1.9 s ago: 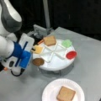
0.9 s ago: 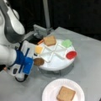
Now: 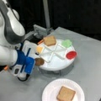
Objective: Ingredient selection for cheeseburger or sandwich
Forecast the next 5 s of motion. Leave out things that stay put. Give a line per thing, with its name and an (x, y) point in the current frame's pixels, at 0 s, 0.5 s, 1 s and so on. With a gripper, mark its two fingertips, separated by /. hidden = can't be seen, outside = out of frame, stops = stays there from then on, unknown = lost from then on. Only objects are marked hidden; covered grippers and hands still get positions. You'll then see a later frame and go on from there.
brown burger patty: (38, 62) (38, 62) (38, 62) (38, 62) (39, 61) (40, 60) (40, 60) (41, 61) (49, 66) (57, 71) (63, 78)
gripper: (34, 67)/(38, 55) (35, 67)/(39, 55) (34, 66)/(39, 54) (34, 65)/(38, 53) (35, 63)/(37, 55) (37, 59)/(37, 58) (37, 59)/(37, 59) (37, 60)/(38, 59) (40, 62)/(40, 62) (51, 68)/(51, 68) (62, 77)/(62, 76)

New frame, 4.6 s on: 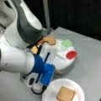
brown burger patty: (58, 72) (65, 80) (69, 89) (72, 97) (70, 97) (67, 96) (67, 96) (67, 96) (66, 96) (67, 95) (68, 95)
gripper: (54, 70)/(54, 69) (62, 78)/(63, 78) (64, 86)/(64, 86) (67, 95)/(67, 94) (66, 95)/(67, 94) (63, 94)/(64, 93) (63, 94)/(63, 93) (63, 95)/(63, 94) (63, 94)/(63, 93) (63, 95)/(64, 92) (60, 99)/(65, 87)

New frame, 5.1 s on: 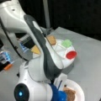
gripper: (60, 99)/(65, 87) (60, 99)/(66, 86) (60, 99)/(66, 85) (59, 99)/(65, 86) (53, 91)/(61, 78) (48, 80)/(57, 67) (42, 52)/(52, 42) (45, 41)/(54, 33) (48, 45)/(57, 37) (51, 48)/(60, 41) (50, 49)/(58, 42)

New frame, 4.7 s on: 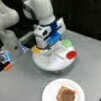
yellow cheese slice: (37, 50) (37, 50) (37, 50) (37, 50) (37, 50) (37, 50) (37, 50) (37, 50) (37, 52) (37, 55) (36, 58)
green lettuce leaf: (67, 44) (67, 44) (67, 44) (67, 44) (67, 44) (67, 44) (67, 44) (67, 44) (63, 43) (60, 42) (56, 41)
red tomato slice: (71, 55) (71, 55) (71, 55) (71, 55) (71, 55) (71, 55) (71, 55) (71, 55) (71, 52) (70, 49) (70, 47)
gripper: (51, 49)/(60, 41) (49, 50)/(58, 43) (49, 52)/(57, 45) (49, 55)/(58, 47) (50, 55)/(58, 47) (49, 55)/(58, 48) (50, 55)/(58, 48) (50, 56)/(58, 49) (51, 57)/(56, 49) (53, 58)/(55, 49) (54, 58)/(54, 49)

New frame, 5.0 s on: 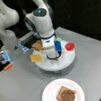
yellow cheese slice: (36, 58) (38, 60) (39, 61) (41, 63) stops
bread slice: (39, 45) (38, 47) (37, 49) (36, 50) stops
green lettuce leaf: (56, 41) (54, 41) (51, 41) (49, 42) (49, 42) (49, 42) (49, 42) (49, 42) hidden hidden hidden
red tomato slice: (70, 47) (68, 45) (67, 44) (66, 43) stops
gripper: (54, 58)/(54, 49) (56, 57)/(52, 49) (57, 56)/(52, 50) (58, 56)/(52, 50) (59, 56)/(52, 50) (58, 57)/(52, 50) (58, 57)/(53, 48) (58, 55)/(54, 46) (56, 53)/(56, 42) (49, 51)/(55, 41) (44, 51)/(53, 42)

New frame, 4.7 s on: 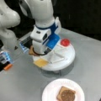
gripper: (47, 51)/(55, 41) (40, 52)/(50, 43) (31, 59)/(41, 49) (29, 65)/(39, 55) (33, 68)/(41, 57) (33, 71)/(40, 59) (36, 69)/(42, 57) (37, 69)/(43, 57) (35, 68)/(41, 56) (34, 68)/(39, 56) (35, 66)/(40, 54)

